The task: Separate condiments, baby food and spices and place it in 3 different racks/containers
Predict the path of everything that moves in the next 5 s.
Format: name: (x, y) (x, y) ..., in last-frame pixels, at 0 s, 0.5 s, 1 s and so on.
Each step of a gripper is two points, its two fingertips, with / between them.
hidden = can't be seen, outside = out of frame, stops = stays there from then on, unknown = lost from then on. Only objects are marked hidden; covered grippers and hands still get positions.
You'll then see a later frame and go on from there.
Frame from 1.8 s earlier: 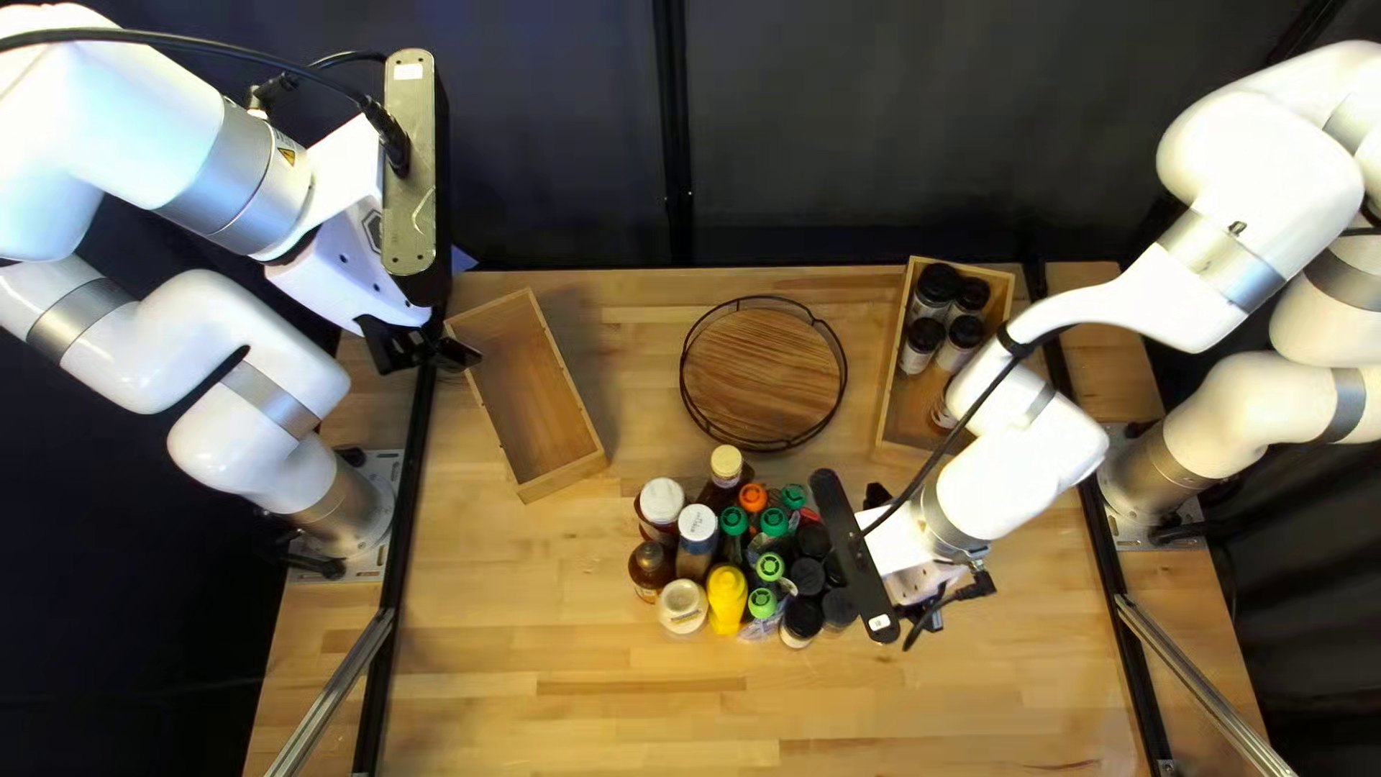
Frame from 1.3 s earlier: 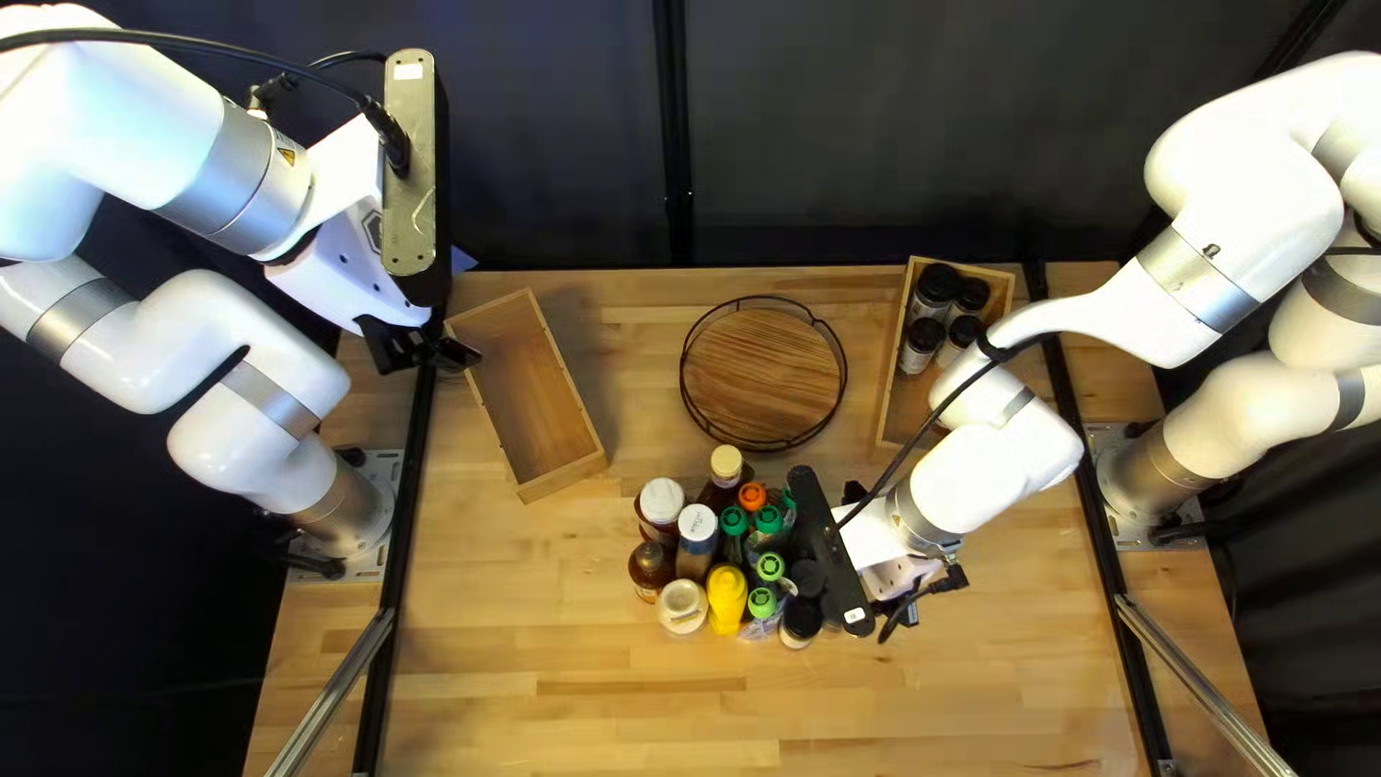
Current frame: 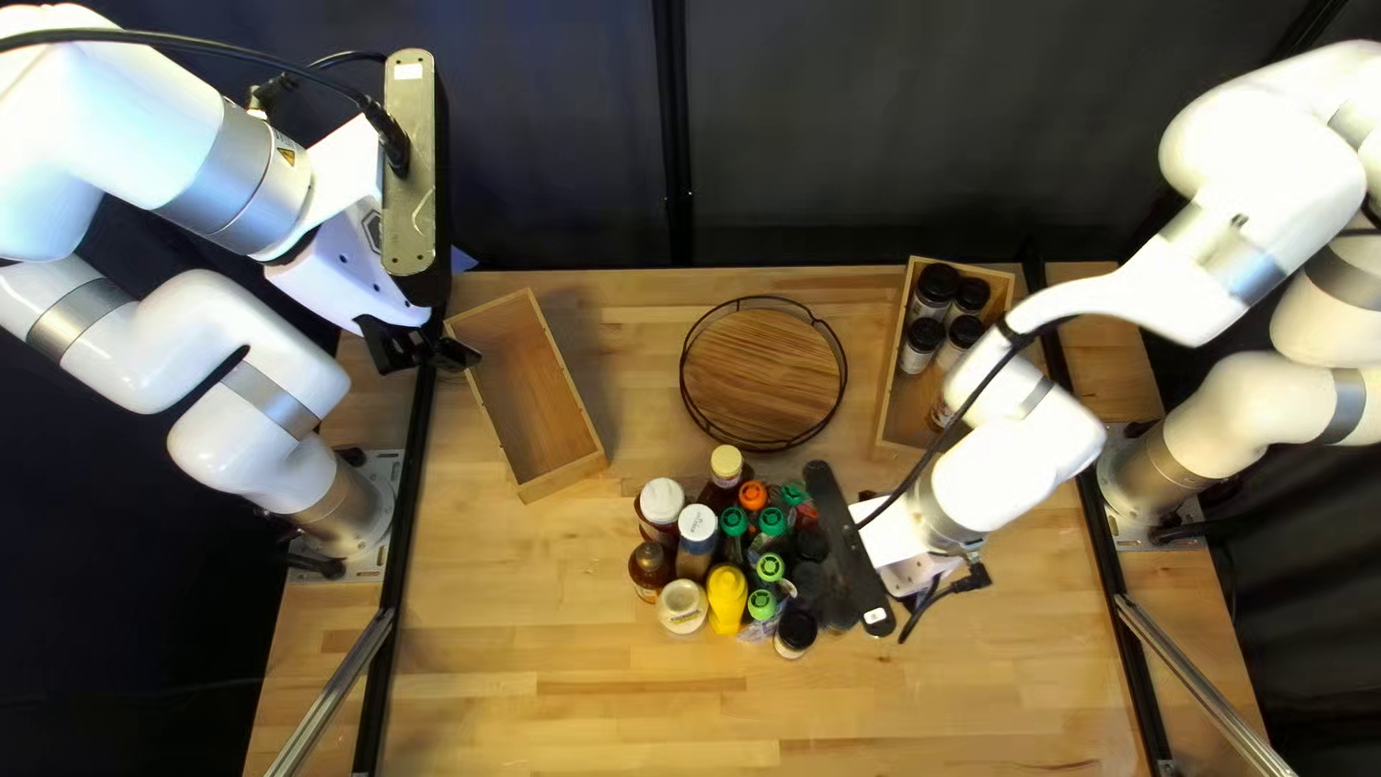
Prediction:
white spice jar with black lid: (846, 566) (900, 494) (911, 461) (911, 438) (911, 414) stops
right gripper: (863, 581)/(848, 542) (917, 507)/(904, 468) (925, 475)/(916, 435) (921, 453)/(916, 412) (917, 432)/(917, 388) (898, 501)/(897, 443) (878, 570)/(877, 498) (857, 619)/(863, 541) (834, 642)/(857, 568) (829, 640)/(853, 582) (837, 623)/(854, 584)

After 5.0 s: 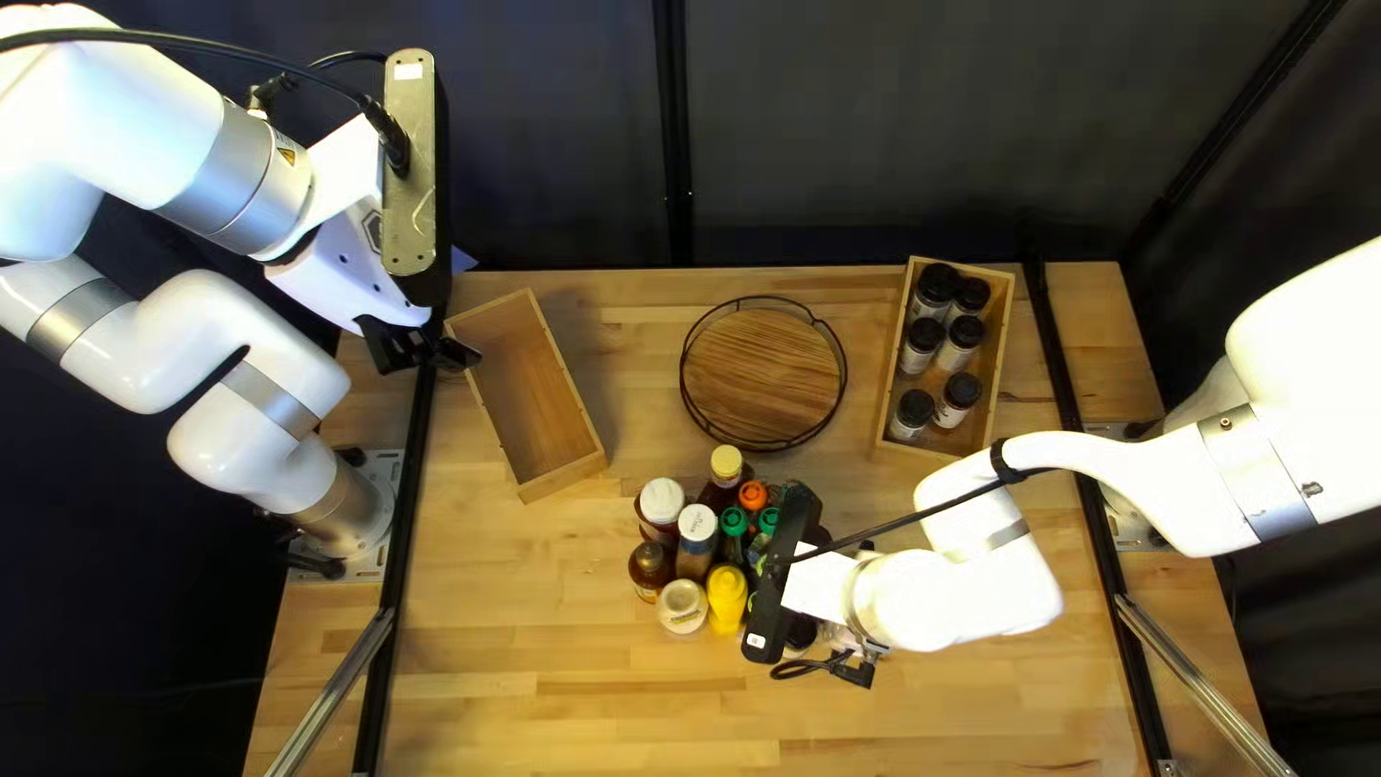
right gripper: (833, 628)/(850, 589) (881, 568)/(898, 530) (929, 509)/(946, 472) (941, 471)/(958, 434) (941, 440)/(958, 404) (944, 464)/(967, 404) (941, 529)/(956, 451) (895, 537)/(885, 459) (852, 511)/(833, 438) (833, 515)/(816, 442) (793, 502)/(780, 444)

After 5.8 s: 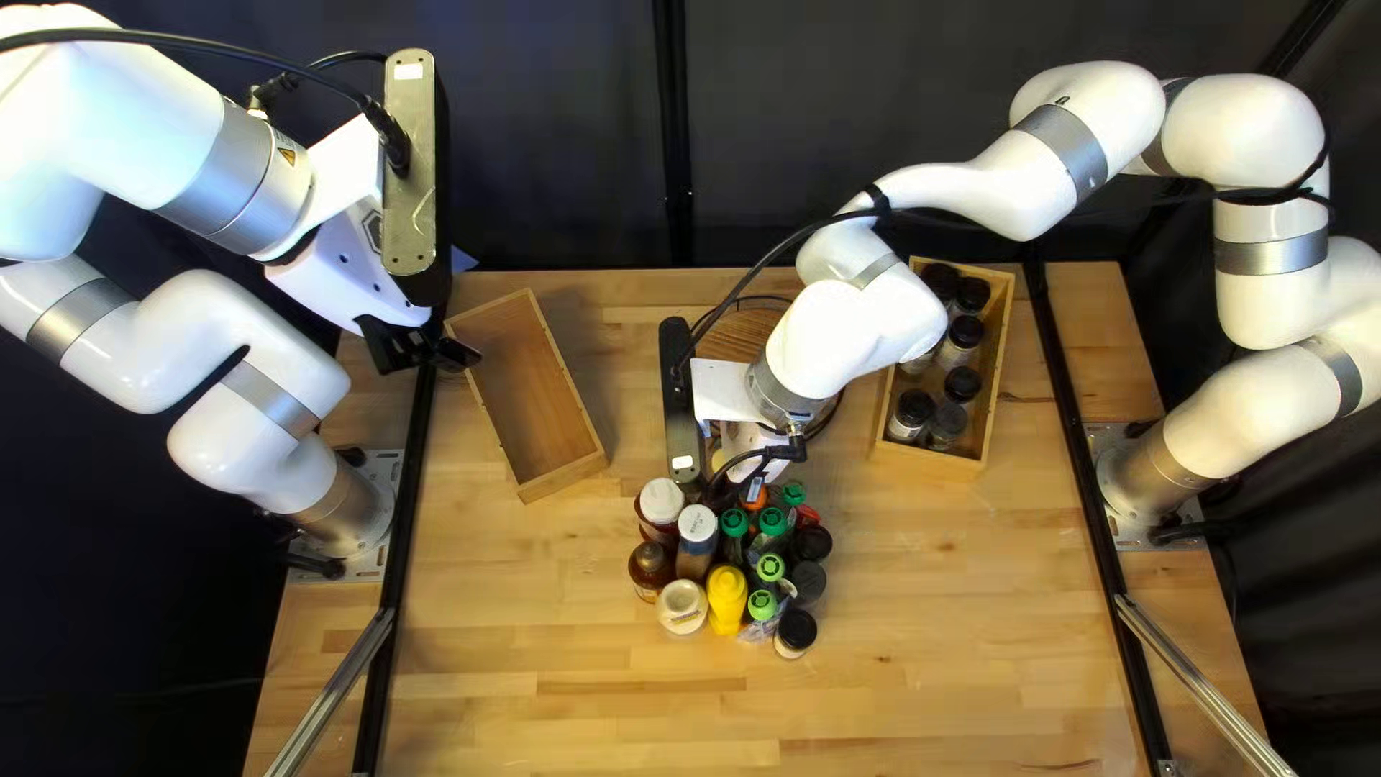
brown sauce bottle with cream cap: (725, 486) (731, 464) (742, 401) (768, 328) (778, 299) (777, 306) (777, 304) hidden (777, 304) stops
right gripper: (732, 481)/(725, 447) (742, 456)/(736, 424) (757, 391)/(751, 358) (777, 308)/(776, 279) (783, 275)/(788, 246) (779, 280)/(788, 250) (781, 300)/(792, 235) (791, 433)/(786, 358) (773, 541)/(763, 463) (731, 577)/(720, 499) (719, 561)/(710, 503)

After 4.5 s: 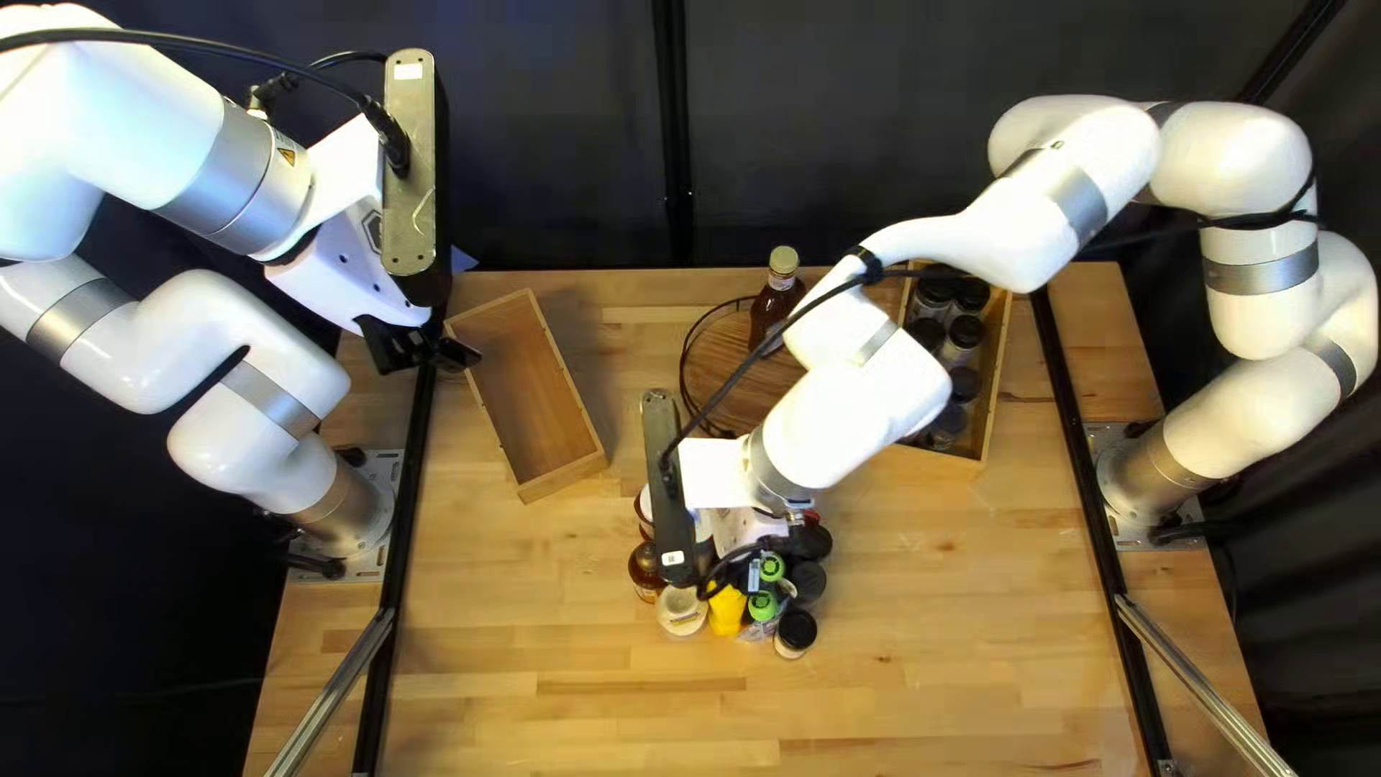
tall bottle with blue band and white cap: hidden hidden (695, 546) (707, 500) (736, 437) (791, 365) (821, 344) stops
right gripper: (729, 578)/(719, 501) (719, 560)/(710, 503) (708, 542)/(701, 505) (731, 489)/(724, 452) (766, 417)/(758, 380) (817, 340)/(814, 303) (833, 322)/(836, 287) (831, 325)/(837, 287) (824, 334)/(832, 292) (834, 368)/(843, 300) (870, 474)/(862, 398)

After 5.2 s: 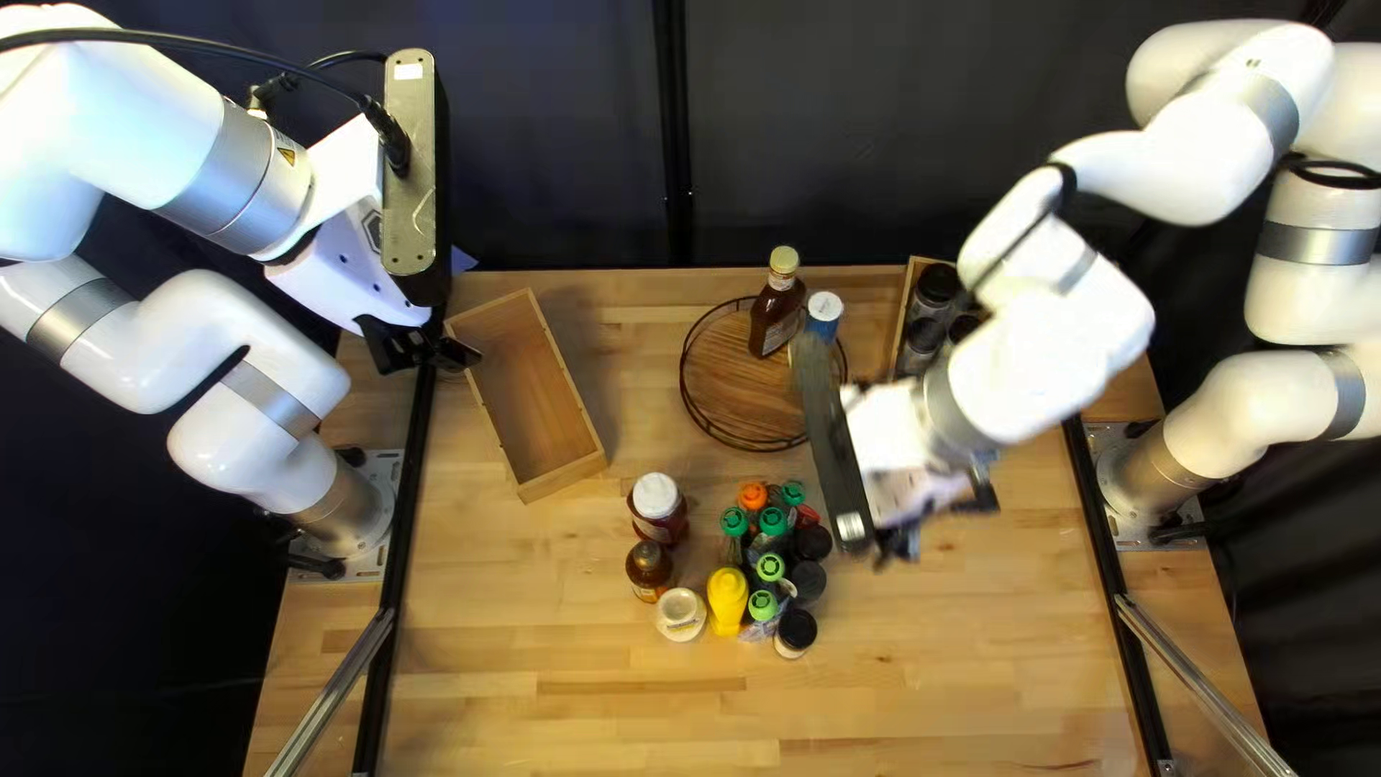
short spice jar with black lid: (794, 632) (794, 632) hidden hidden hidden hidden hidden hidden hidden hidden (932, 373)
right gripper: (893, 557)/(872, 479) (889, 624)/(847, 557) (859, 667)/(805, 608) (827, 665)/(773, 607) (816, 657)/(774, 612) (809, 650)/(777, 616) (825, 638)/(798, 607) (866, 620)/(841, 587) (909, 591)/(886, 556) (963, 460)/(951, 421) (950, 406)/(947, 367)

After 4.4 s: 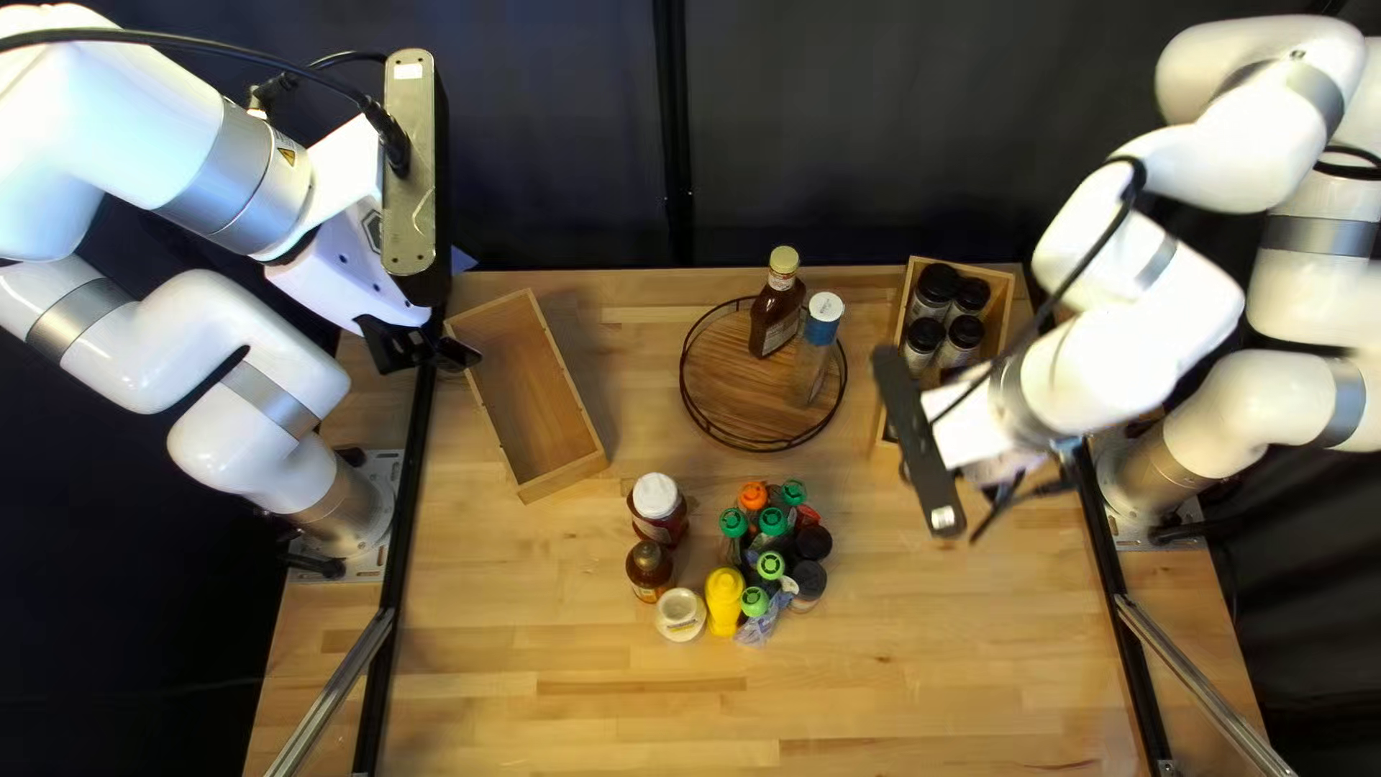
right gripper: (964, 466)/(952, 427) (952, 412)/(947, 373) (943, 388)/(943, 349) (928, 390)/(929, 351) (916, 393)/(918, 351) (928, 420)/(925, 343) (922, 512)/(910, 435) (904, 570)/(871, 501) (866, 600)/(818, 538) (833, 609)/(786, 554) (825, 602)/(790, 560)

